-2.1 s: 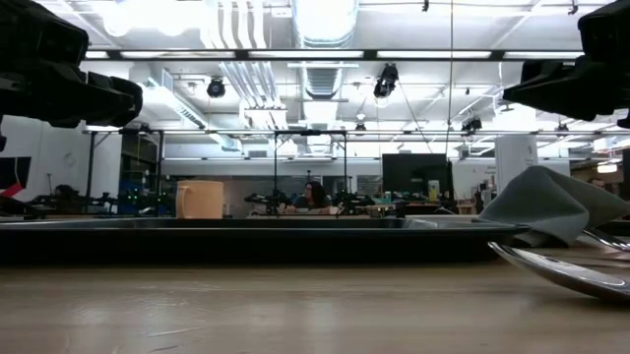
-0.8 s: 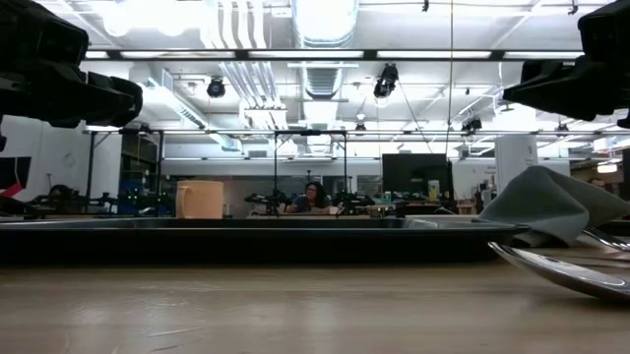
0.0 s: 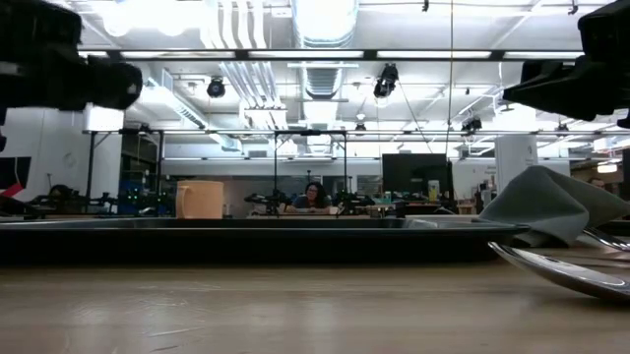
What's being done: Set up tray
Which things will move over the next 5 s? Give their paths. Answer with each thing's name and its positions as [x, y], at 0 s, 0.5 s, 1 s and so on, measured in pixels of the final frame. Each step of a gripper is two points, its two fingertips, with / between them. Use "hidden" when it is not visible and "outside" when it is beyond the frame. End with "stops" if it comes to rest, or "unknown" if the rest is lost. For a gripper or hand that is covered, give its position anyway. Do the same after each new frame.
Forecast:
robot's left gripper: [134, 82]/[130, 81] outside outside [196, 16]/[196, 16] [193, 43]/[194, 43] [193, 47]/[196, 47] [175, 67]/[188, 66] [178, 93]/[189, 93] [197, 140]/[206, 139] [205, 141]/[213, 141] [200, 162]/[209, 164]

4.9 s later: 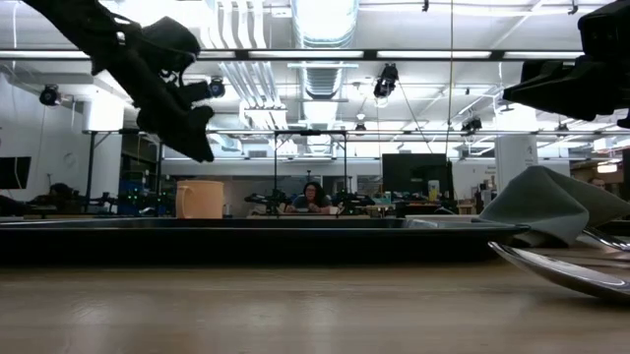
peach mug: [201, 203] [201, 203] [201, 203] [200, 203] [187, 201] [191, 197] [188, 173] [181, 172] [171, 184] [161, 197] [160, 201]
robot's left gripper: [199, 158]/[208, 159] [204, 173]/[212, 176] [199, 179]/[207, 182] [193, 183]/[201, 187] [196, 185]/[196, 185] [199, 180]/[199, 180] [204, 151]/[204, 151] [176, 149]/[176, 149] [171, 168]/[171, 168] [170, 172]/[170, 172] [166, 176]/[166, 176]

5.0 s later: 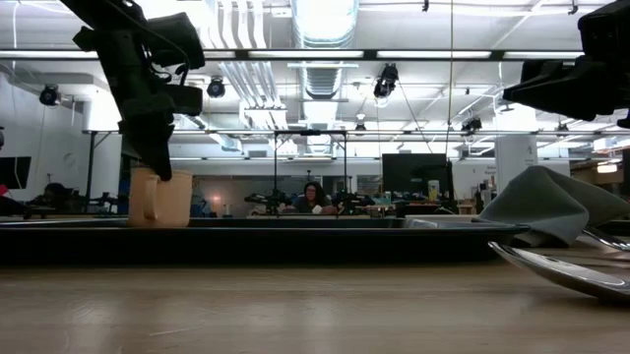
robot's left gripper: [166, 176]/[166, 176] [166, 176]/[166, 176] [170, 176]/[170, 176] [169, 176]/[169, 176] [163, 182]/[163, 182] [165, 182]/[165, 181] [191, 153]/[193, 150] [194, 145]/[197, 136] [193, 114]/[178, 102] [156, 90]/[121, 72] [86, 50]/[13, 17]

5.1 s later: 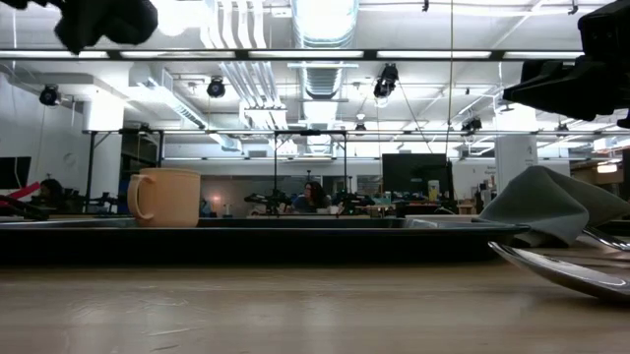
robot's left gripper: [84, 35]/outside [140, 18]/outside [113, 31]/outside outside outside outside outside stops
robot's right gripper: [511, 98]/[504, 97] [511, 98]/[504, 97] [511, 98]/[504, 97] [511, 98]/[504, 97] [511, 98]/[504, 97] [511, 98]/[504, 97] [509, 85]/[503, 85] [507, 53]/[501, 56] [507, 47]/[501, 50] [491, 93]/[486, 95] [495, 115]/[490, 118]

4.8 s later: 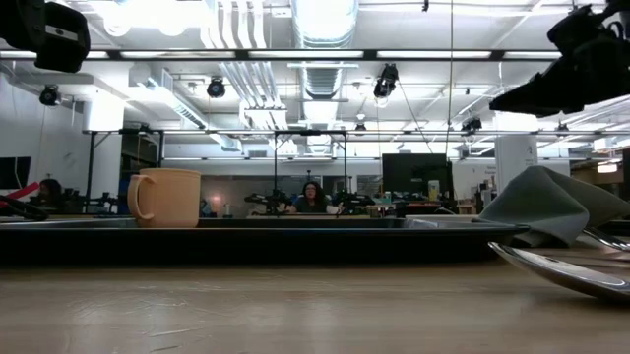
white plate: [453, 224] [453, 224] [453, 224] [453, 224] [453, 224] [453, 224] [439, 216] [420, 198] [383, 192] [338, 193] [283, 205]
robot's right gripper: [494, 105]/[490, 109] [483, 140]/[482, 139] [460, 176]/[463, 173] [454, 219]/[457, 212] [460, 235]/[463, 228] [464, 234]/[464, 233] [452, 223]/[452, 223] [426, 203]/[426, 203] [406, 193]/[406, 193] [408, 197]/[407, 197] [366, 217]/[366, 217]

